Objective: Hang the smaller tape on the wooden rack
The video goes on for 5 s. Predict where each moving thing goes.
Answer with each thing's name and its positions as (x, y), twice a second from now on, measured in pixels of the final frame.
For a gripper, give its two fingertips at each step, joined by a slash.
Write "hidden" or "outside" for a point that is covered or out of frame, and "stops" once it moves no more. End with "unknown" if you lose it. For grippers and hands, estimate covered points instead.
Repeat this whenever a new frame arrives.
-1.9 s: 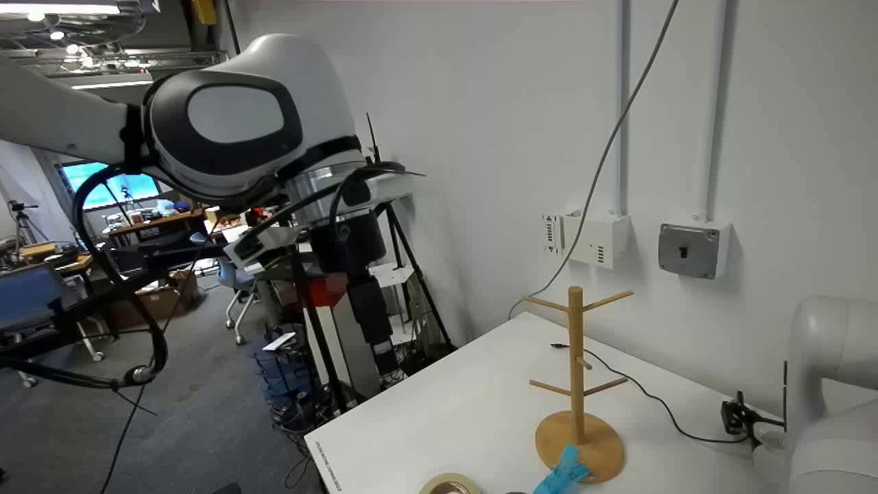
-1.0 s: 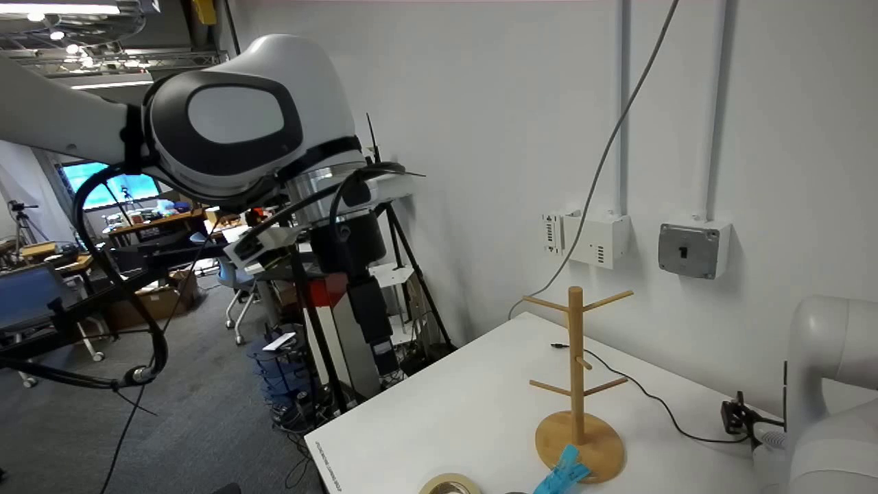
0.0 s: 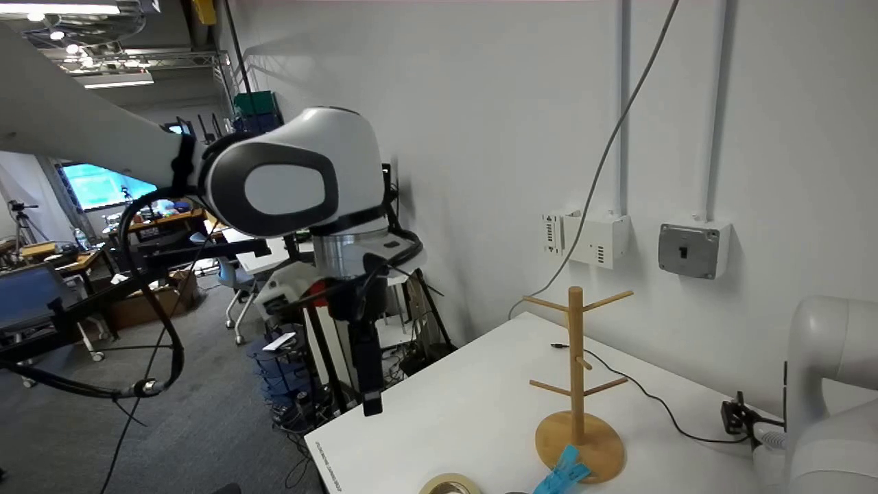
gripper: (375, 411)/(368, 377) (378, 458)/(373, 413) (377, 473)/(374, 425) (377, 474)/(374, 426) outside/(369, 455) outside/(387, 476) outside/(410, 492) outside outside outside outside

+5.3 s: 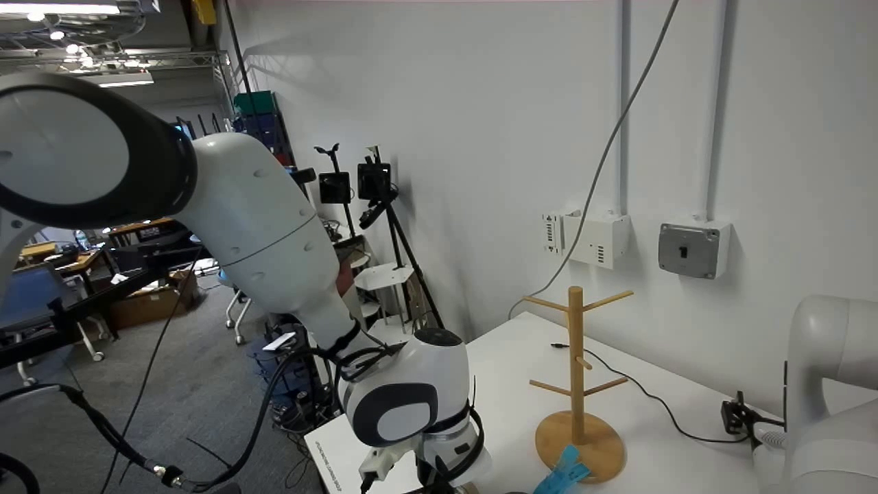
beige masking tape roll: (451, 493) (451, 492) (450, 485) (452, 470) (468, 454) (474, 434) (481, 423) (482, 419) (486, 417) (502, 404) (531, 377)
gripper: outside outside outside outside/(449, 491) (463, 488)/(465, 474) (470, 470)/(472, 456) (478, 459)/(480, 445) (477, 458)/(479, 443) (476, 459)/(478, 444) (500, 441)/(501, 426) (532, 411)/(532, 397)

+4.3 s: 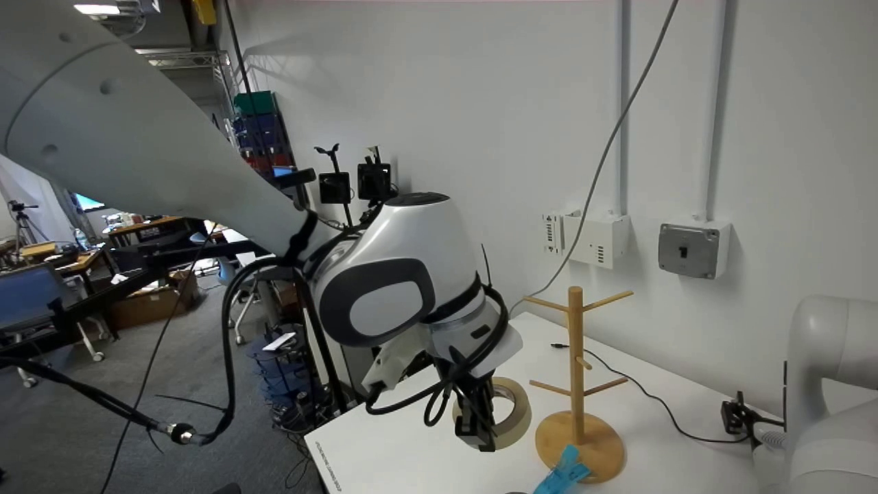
beige masking tape roll: (492, 413) (521, 386) (550, 359) (575, 336) (585, 325) (587, 320) (593, 329) (600, 350) (603, 365) (600, 365) (590, 373)
gripper: (488, 450)/(490, 435) (522, 420)/(522, 406) (551, 395)/(551, 381) (578, 371)/(578, 357) (586, 361)/(587, 347) (585, 355)/(586, 341) (586, 355)/(587, 341) (596, 384)/(596, 369) (598, 401)/(599, 387) (595, 401)/(596, 386) (585, 407)/(586, 393)

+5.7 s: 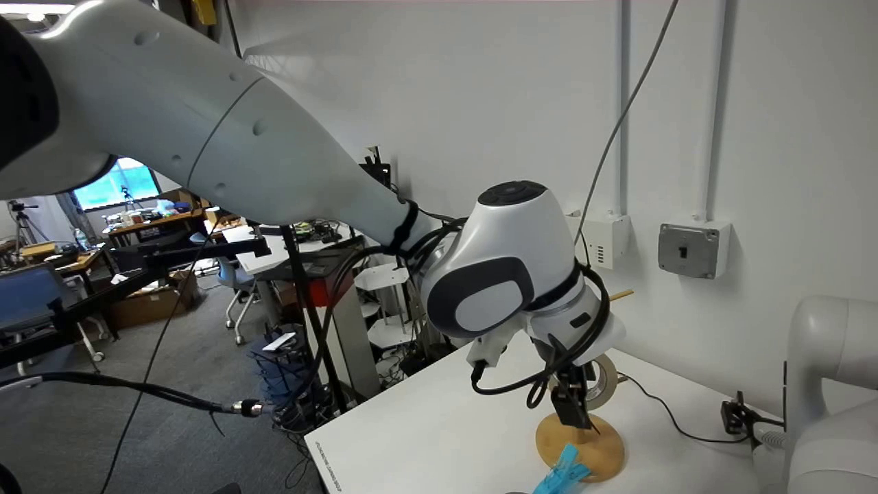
gripper: (585, 426)/(589, 383) (588, 430)/(593, 378) (602, 410)/(604, 356) (609, 365)/(608, 312) (602, 338)/(594, 287) (564, 324)/(549, 278) (522, 333)/(507, 290) (505, 340)/(488, 296) (485, 345)/(471, 300) stops

